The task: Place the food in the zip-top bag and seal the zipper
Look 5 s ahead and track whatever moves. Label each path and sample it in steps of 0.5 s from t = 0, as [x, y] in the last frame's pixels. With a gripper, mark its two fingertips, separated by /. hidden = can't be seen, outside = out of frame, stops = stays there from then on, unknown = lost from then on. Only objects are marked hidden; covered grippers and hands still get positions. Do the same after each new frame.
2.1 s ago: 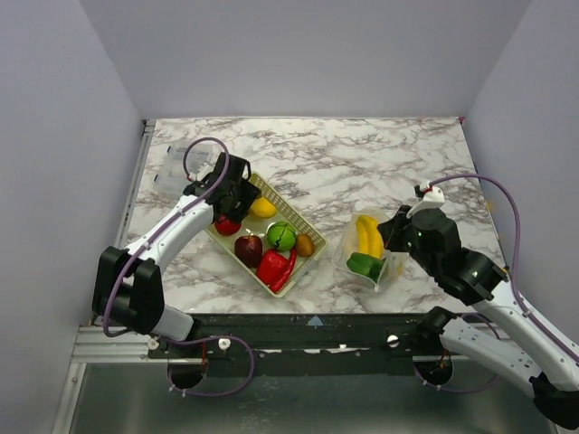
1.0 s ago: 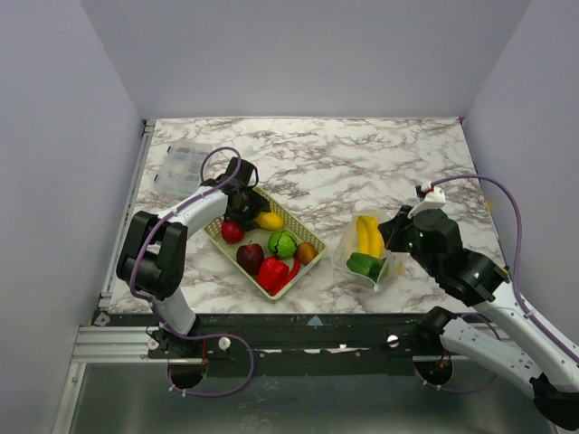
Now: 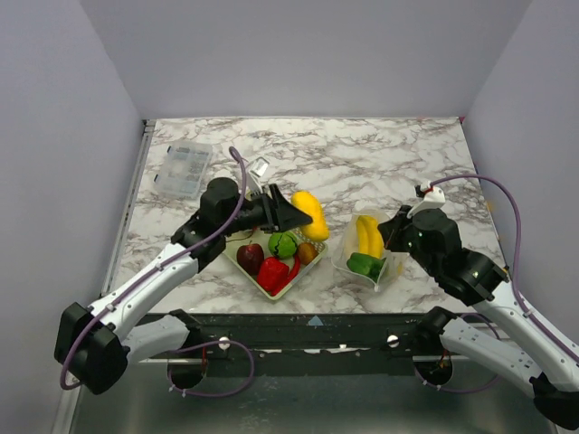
yellow mango: [309, 215] [353, 247] [365, 248] [372, 251] [374, 251] [375, 248] [378, 241] [384, 252] stops
clear zip-top bag: [367, 250] [370, 250] [374, 250] [374, 249] stops
robot's left gripper: [302, 218]/[311, 218] [345, 242]/[356, 246] [354, 250]/[366, 254] [358, 246]/[384, 246] [322, 246]/[342, 252] [334, 254]/[337, 255] [364, 255]/[364, 255] [335, 242]/[349, 245] [286, 245]/[306, 249] [268, 256]/[292, 264] [266, 265]/[284, 272]
robot's right gripper: [380, 225]/[380, 225] [381, 225]/[381, 225] [381, 225]/[381, 225] [382, 224]/[382, 224] [382, 224]/[382, 224] [383, 224]/[383, 224] [393, 217]/[393, 217] [397, 222]/[397, 222] stops

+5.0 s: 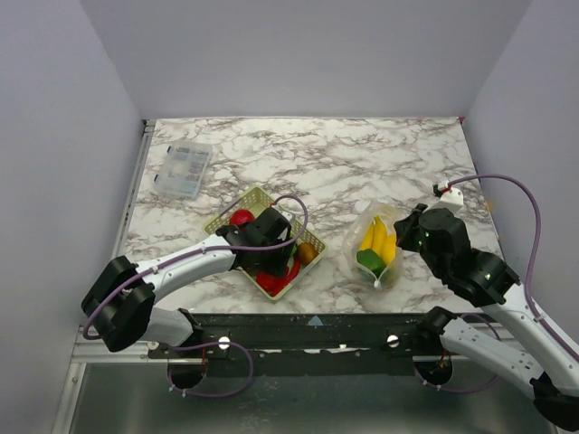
yellow mango: [387, 251] [387, 251] [387, 251] [389, 252] [390, 254] [391, 254] [390, 254] [390, 253] [388, 257] [385, 278] [400, 265]
red bell pepper: [271, 275] [274, 257] [286, 235] [324, 239] [362, 243] [378, 246] [373, 254] [370, 259] [376, 259] [386, 255] [383, 241]
clear zip-top bag: [375, 245] [375, 245] [375, 245] [377, 247] [379, 248] [380, 249] [378, 249] [377, 249] [378, 249] [376, 253] [382, 255]
yellow bananas: [375, 239] [375, 239] [375, 239] [378, 239] [381, 240] [382, 241] [382, 241] [382, 240] [379, 243] [366, 255] [383, 253]
green bell pepper: [371, 262] [371, 262] [371, 262] [373, 263] [375, 264] [375, 265] [374, 265] [373, 265] [372, 267] [366, 275] [378, 270]
small green striped melon: [283, 242] [282, 241] [272, 224] hidden hidden hidden hidden hidden hidden hidden hidden
robot's left gripper: [266, 265]/[284, 272] [268, 245]/[287, 253] [277, 228]/[294, 238] [335, 229]/[343, 238] [367, 233]/[378, 238] [369, 234]/[387, 240] [356, 229]/[374, 239] [334, 250]/[352, 256] [362, 256]/[362, 256] [363, 252]/[365, 252] [305, 240]/[321, 248]

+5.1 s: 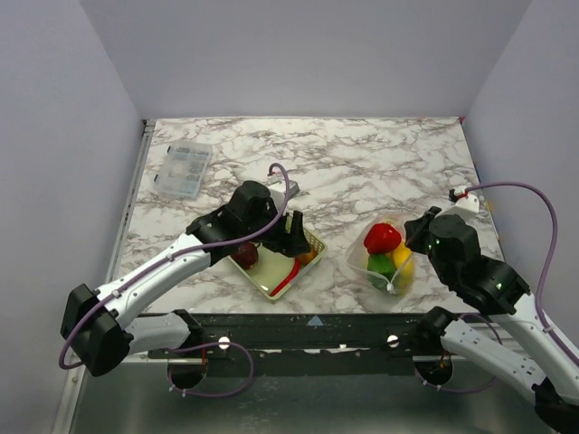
red chili pepper: [289, 276] [289, 276] [289, 276] [286, 275] [283, 271] [296, 257] [340, 260] [368, 265] [385, 240] [372, 245] [363, 251]
yellow bananas: [386, 252] [386, 252] [386, 252] [386, 252] [386, 252] [386, 252] [386, 252] [386, 253] [386, 258] [387, 267] [388, 267]
robot's left gripper: [293, 241]/[311, 249] [274, 262]/[287, 268] [281, 267]/[295, 274] [288, 271]/[301, 277] [285, 266]/[290, 269] [301, 249]/[306, 251] [355, 256]/[356, 256] [378, 259]/[381, 255] [389, 225]/[393, 221] [373, 231]/[390, 219] [369, 225]/[388, 222]

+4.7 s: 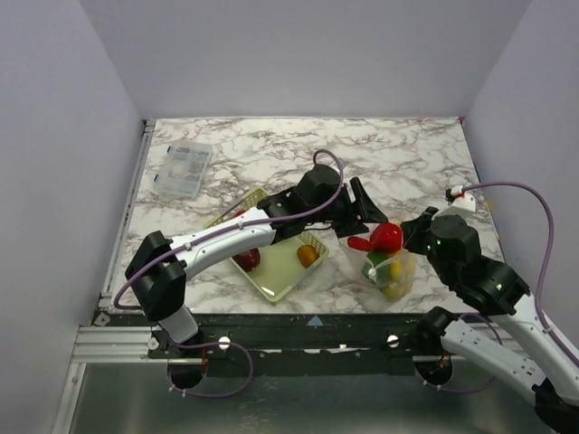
yellow mango: [398, 269] [395, 265] [392, 262] [373, 247] [359, 235] [350, 225] [344, 217] stops
red bell pepper: [385, 238] [381, 240] [373, 245] [356, 225] [343, 211] [335, 201] [325, 194] [319, 196] stops
red chili pepper: [366, 245] [361, 255] [357, 264] [346, 244] [336, 228] [331, 217] [329, 205] [329, 195] stops
clear zip-top bag: [381, 259] [376, 260] [373, 260] [360, 239] [348, 224] [340, 214] [333, 206] [331, 204] [331, 203] [331, 205] [331, 208]
yellow bananas: [388, 268] [387, 267] [385, 266] [367, 253] [354, 243] [345, 234] [336, 226] stops
green bell pepper: [378, 269] [376, 270] [374, 273] [357, 259] [344, 246] [338, 235] [333, 224] stops
robot's left gripper: [369, 229]/[386, 219] [356, 219]/[376, 226] [344, 228]/[359, 238] [345, 197]/[345, 197] [330, 180]/[330, 180] [325, 174]/[325, 174] [317, 161]/[317, 161] [304, 165]/[311, 154] [304, 146]/[316, 156] [331, 163]/[329, 193] [348, 189]/[339, 215]
robot's right gripper: [403, 223]/[403, 223] [401, 223]/[401, 223] [391, 226]/[391, 226] [378, 217]/[378, 217] [356, 212]/[378, 209] [340, 221]/[363, 212] [343, 214]/[362, 207] [351, 201]/[352, 201] [348, 199]/[349, 199] [345, 202]/[345, 202] [344, 203]/[344, 203]

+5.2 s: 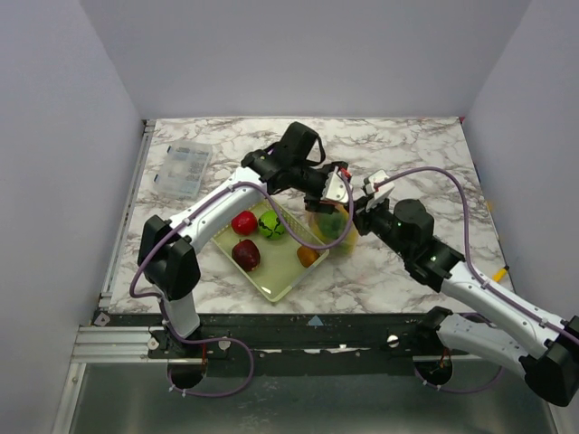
robot's left gripper: [348, 188]/[340, 211] [341, 197]/[341, 199] [342, 192]/[342, 195] [339, 191]/[339, 192] [336, 193]/[336, 193] [336, 192]/[336, 196] [357, 178]/[353, 200] [357, 200]/[351, 218] [359, 205]/[357, 210] stops
robot's right gripper: [344, 204]/[345, 203] [353, 214]/[368, 207] [356, 213]/[366, 209] [357, 221]/[373, 215] [355, 213]/[367, 208] [358, 205]/[358, 205] [353, 206]/[353, 206] [351, 210]/[351, 210] [350, 211]/[350, 211] [349, 212]/[351, 210] [347, 207]/[347, 207]

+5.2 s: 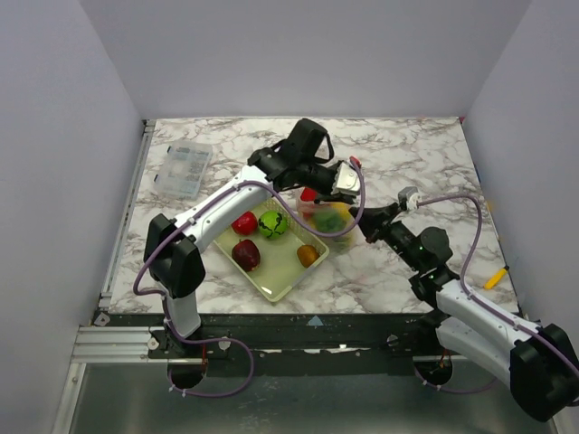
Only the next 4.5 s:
green bell pepper: [329, 221] [323, 217] stops
robot's left gripper: [354, 200]/[354, 201] [343, 193]/[343, 194] [342, 201]/[341, 205] [344, 184]/[339, 201] [332, 198]/[328, 211] [330, 199]/[330, 200] [329, 199]/[329, 200] [328, 201]/[328, 202] stops
robot's right gripper: [352, 207]/[352, 207] [349, 208]/[353, 206] [336, 208]/[339, 205] [334, 210]/[334, 210] [335, 211]/[335, 211] [334, 201]/[345, 194] [338, 199]/[344, 196] [337, 193]/[343, 190] [336, 196]/[339, 194] [334, 196]/[334, 196]

